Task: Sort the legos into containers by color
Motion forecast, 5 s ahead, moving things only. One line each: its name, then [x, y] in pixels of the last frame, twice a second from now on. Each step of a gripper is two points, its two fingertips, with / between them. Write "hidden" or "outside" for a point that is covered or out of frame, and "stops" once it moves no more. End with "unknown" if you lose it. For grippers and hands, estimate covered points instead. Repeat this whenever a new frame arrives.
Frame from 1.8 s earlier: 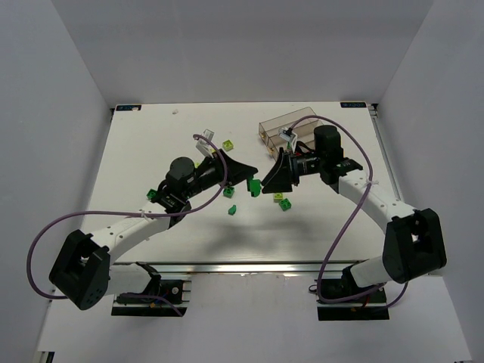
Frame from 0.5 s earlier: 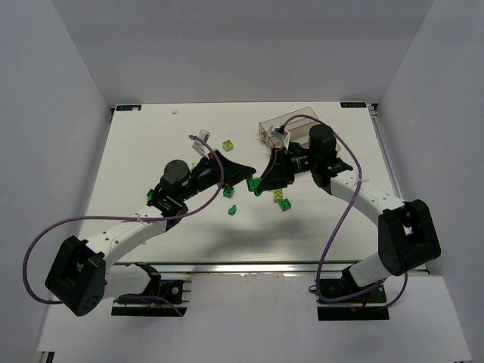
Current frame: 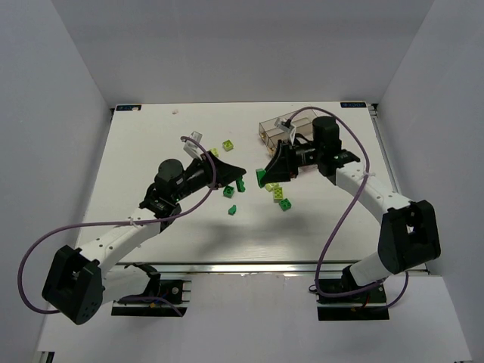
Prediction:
green rounded lego brick: [262, 178] [284, 145] [301, 127] hidden hidden hidden [312, 139] stops
flat green lego brick: [240, 185] [230, 190] [224, 193] [223, 194] [226, 190] [235, 178] [261, 143] [285, 133] hidden hidden [281, 144]
left gripper: [246, 172]/[238, 181] [236, 176]/[229, 186] [229, 179]/[223, 189] [228, 180]/[221, 190] [231, 177]/[224, 186] [241, 165]/[233, 174] [268, 132]/[261, 140] [292, 123]/[284, 131] [293, 121]/[287, 132] [292, 121]/[287, 134] [292, 123]/[282, 136]
right gripper: [264, 172]/[262, 183] [283, 142]/[283, 152] [300, 124]/[300, 134] [306, 123]/[306, 133] [304, 129]/[308, 139] [304, 138]/[317, 147] [318, 146]/[324, 150] [317, 149]/[322, 153] [316, 152]/[322, 155] [315, 153]/[321, 156] [315, 155]/[321, 159]

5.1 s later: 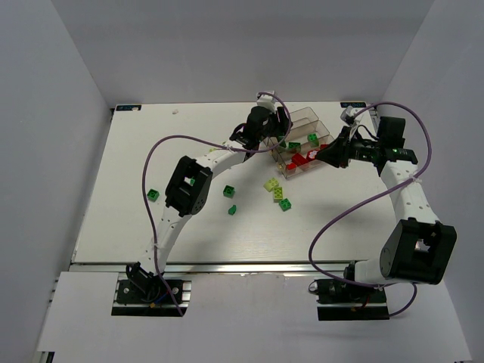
green square lego brick: [285, 204] [285, 204] [285, 204] hidden hidden hidden hidden hidden hidden [296, 125] hidden
left gripper: [292, 123]/[281, 136] [271, 130]/[264, 141] [228, 152]/[224, 165] [203, 176]/[199, 190] [197, 184]/[193, 198] stops
right gripper: [315, 156]/[321, 160] [305, 176]/[323, 182] [284, 185]/[300, 204] [276, 188]/[287, 211] [273, 191]/[284, 212] [276, 196]/[285, 211] [278, 199]/[288, 212] [278, 188]/[290, 199] [284, 145]/[293, 155] [294, 127]/[302, 135] [295, 133]/[304, 138]

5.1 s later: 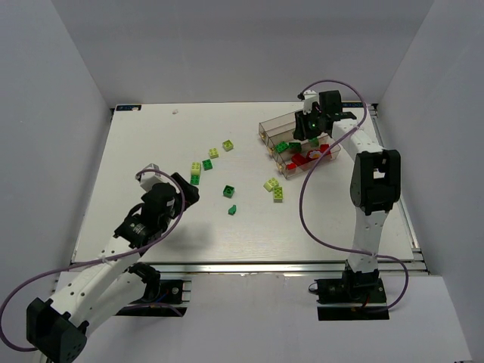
green square lego brick: [228, 191] [228, 191] [228, 191] [228, 191] [228, 191] hidden hidden hidden hidden hidden [283, 147]
left gripper: [198, 188]/[195, 202] [201, 189]/[198, 202] [207, 188]/[204, 200] [222, 186]/[216, 193] [242, 186]/[227, 186] [240, 192]/[224, 191] [238, 190]/[227, 188] [258, 160]/[248, 161] [288, 135]/[279, 139] [290, 134]/[279, 140] [290, 135]/[275, 141]
right gripper: [295, 135]/[304, 139] [294, 139]/[308, 139] [295, 139]/[312, 139] [297, 144]/[315, 147] [300, 157]/[315, 165] [301, 159]/[316, 168] [300, 165]/[316, 172] [304, 162]/[313, 167] [306, 161]/[312, 166] [306, 160]/[313, 166] [304, 163]/[315, 170]

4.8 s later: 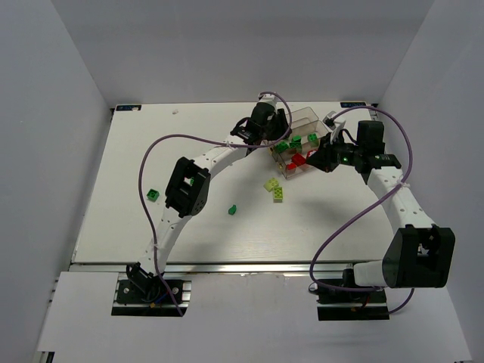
green square lego brick: [283, 144] [284, 154] [284, 154] hidden hidden hidden hidden hidden hidden [284, 154] [284, 154]
left gripper: [291, 134]/[278, 141] [288, 136]/[271, 142] [241, 136]/[232, 148] [212, 169]/[208, 184] [204, 181]/[200, 196] stops
right gripper: [306, 160]/[313, 166] [300, 169]/[320, 179] [287, 182]/[306, 189] [275, 181]/[284, 192] [273, 189]/[286, 189] [274, 191]/[286, 190] [274, 193]/[286, 191] [274, 194]/[286, 192] [276, 184]/[286, 184] [280, 154]/[289, 160] [282, 129]/[291, 136]

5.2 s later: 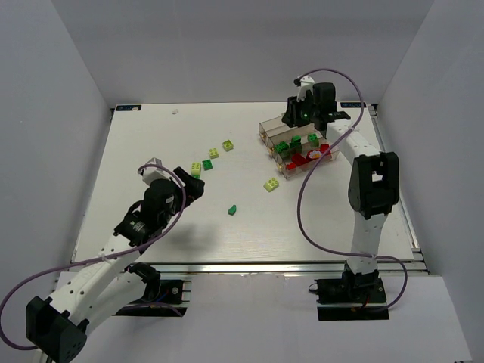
left gripper: [204, 181]/[200, 197] [208, 183]/[203, 197] [219, 184]/[213, 196] [240, 185]/[232, 195] [268, 183]/[258, 188] [276, 191]/[263, 184] [277, 191]/[266, 185] [276, 179]/[268, 176] [279, 157]/[271, 157] [279, 128]/[271, 133] [282, 122]/[273, 128]
right gripper: [283, 120]/[291, 127] [281, 118]/[289, 125] [282, 123]/[292, 127] [284, 127]/[302, 133] [300, 141]/[319, 153] [311, 148]/[331, 160] [316, 143]/[336, 157] [318, 143]/[336, 155] [321, 144]/[333, 152] [320, 147]/[327, 151] [320, 150]/[326, 154]

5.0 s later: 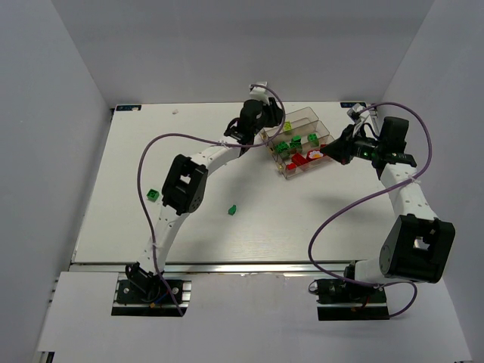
small green lego piece: [232, 209] [232, 209] [232, 209] [232, 209] [232, 209] [232, 209] hidden [232, 209] hidden [234, 206] [238, 190]
left gripper: [282, 121]/[274, 127] [280, 123]/[272, 130] [281, 125]/[270, 131] [277, 124]/[265, 131] [240, 138]/[233, 149] [201, 159]/[197, 174] [186, 176]/[182, 192] [184, 183]/[181, 198] stops
right gripper: [320, 150]/[326, 154] [319, 152]/[325, 156] [318, 153]/[328, 159] [316, 157]/[332, 166] [292, 187]/[313, 188] [264, 217]/[283, 208] [243, 221]/[259, 210] [234, 217]/[249, 210] [231, 215]/[241, 213] [231, 207]/[239, 208] [235, 191]/[243, 194]

